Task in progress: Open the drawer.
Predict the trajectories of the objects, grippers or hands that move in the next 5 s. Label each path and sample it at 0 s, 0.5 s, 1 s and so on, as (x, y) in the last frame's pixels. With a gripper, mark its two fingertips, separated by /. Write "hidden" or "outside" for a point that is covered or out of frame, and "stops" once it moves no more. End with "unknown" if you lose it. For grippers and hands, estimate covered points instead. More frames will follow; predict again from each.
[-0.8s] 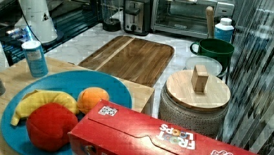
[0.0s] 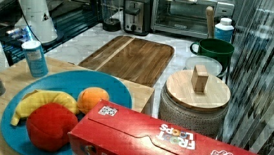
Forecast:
black robot gripper: outside outside (121, 26)/(135, 23) (126, 36)/(137, 30) (122, 49)/(133, 41) (117, 61)/(129, 52) (115, 68)/(127, 59) (113, 74)/(125, 66) (110, 79)/(124, 72) (108, 81)/(121, 75) (105, 81)/(119, 74)

